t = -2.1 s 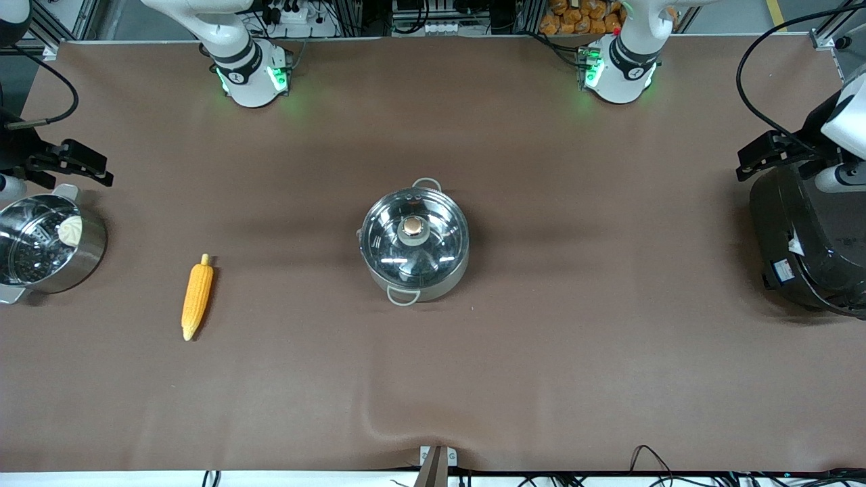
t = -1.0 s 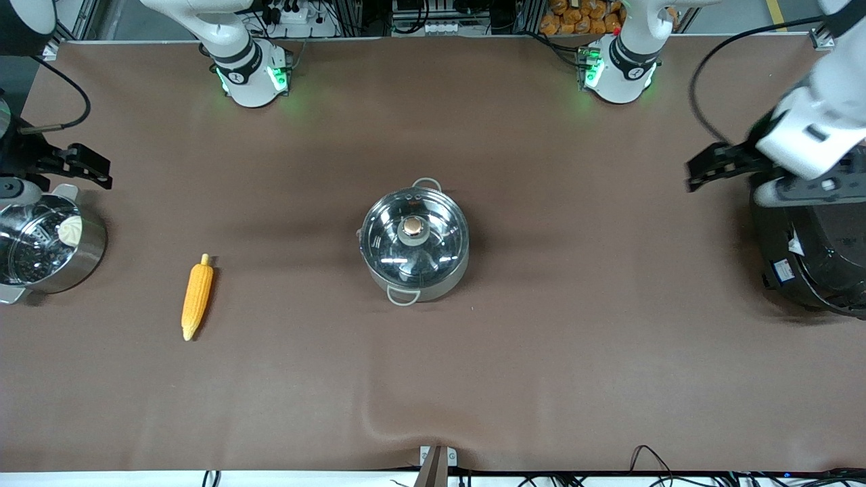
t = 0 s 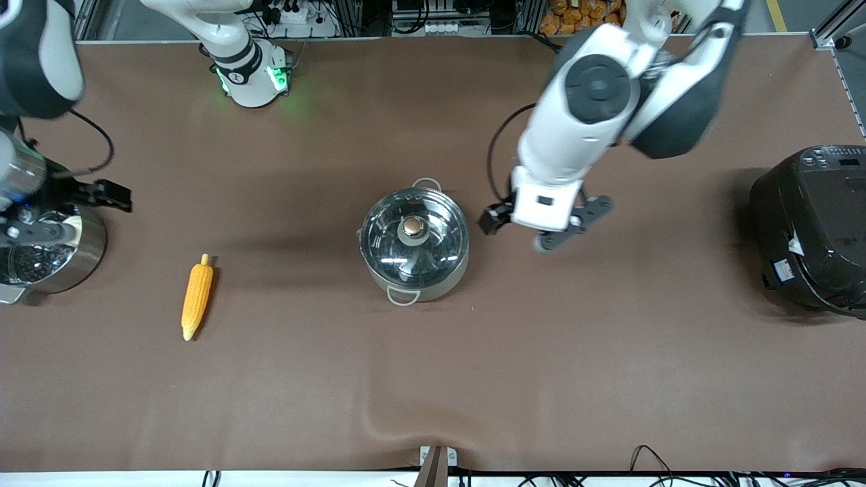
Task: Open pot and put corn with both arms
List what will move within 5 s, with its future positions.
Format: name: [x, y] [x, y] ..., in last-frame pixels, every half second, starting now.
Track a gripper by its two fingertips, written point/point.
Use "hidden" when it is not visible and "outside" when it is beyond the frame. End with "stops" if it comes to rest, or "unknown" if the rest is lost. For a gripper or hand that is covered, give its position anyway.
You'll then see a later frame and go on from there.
yellow corn cob: [198, 296] [198, 296] [198, 296] [198, 296] [198, 296] [198, 296] [198, 296] [198, 296] [196, 296] [206, 291] [261, 279]
glass pot lid with knob: [414, 235] [414, 235] [414, 235] [414, 235] [414, 235] [414, 235] [422, 233] [459, 222] [572, 217] [619, 220] [627, 225]
robot's left gripper: [489, 229]/[529, 204] [432, 234]/[461, 203] [412, 245]/[439, 215] [407, 241]/[433, 211] [406, 240]/[428, 213] [407, 238]/[421, 222] [408, 237]/[421, 222] [440, 215]/[456, 199] [562, 218]/[583, 203] [632, 216]/[652, 206] [622, 221]/[639, 214]
robot's right gripper: [78, 211]/[131, 208] [115, 228]/[163, 223] [125, 250]/[169, 247] [152, 269]/[191, 267] [150, 283]/[188, 282] [165, 292]/[201, 292] [174, 289]/[209, 289] [178, 289]/[212, 289] [191, 289]/[208, 289] [199, 286]/[212, 284] [264, 274]/[271, 271]

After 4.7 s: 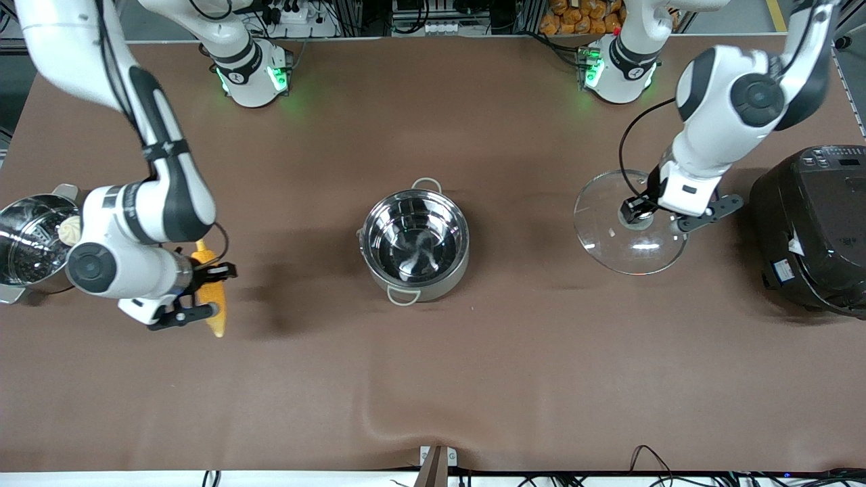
yellow corn cob: [211, 288] [296, 272] [380, 257] [411, 246] [421, 242] [422, 243] [417, 241] stops
glass pot lid with knob: [631, 222] [624, 228] [617, 234] stops
robot's left gripper: [628, 220]/[647, 211] [621, 223]/[637, 216] [613, 232]/[630, 225] [619, 240]/[641, 231] [647, 252]/[681, 236] [687, 235]/[734, 218] [715, 216]/[770, 201] [737, 184]/[796, 171] [728, 179]/[785, 171] stops
robot's right gripper: [213, 280]/[224, 277] [297, 265]/[302, 262] [362, 239]/[365, 237] [395, 231]/[398, 228] [405, 225]/[409, 222] [395, 235]/[418, 219] [344, 251]/[380, 232] [212, 264]/[256, 253] [89, 219]/[140, 209] [63, 183]/[115, 179] [70, 180]/[122, 176]

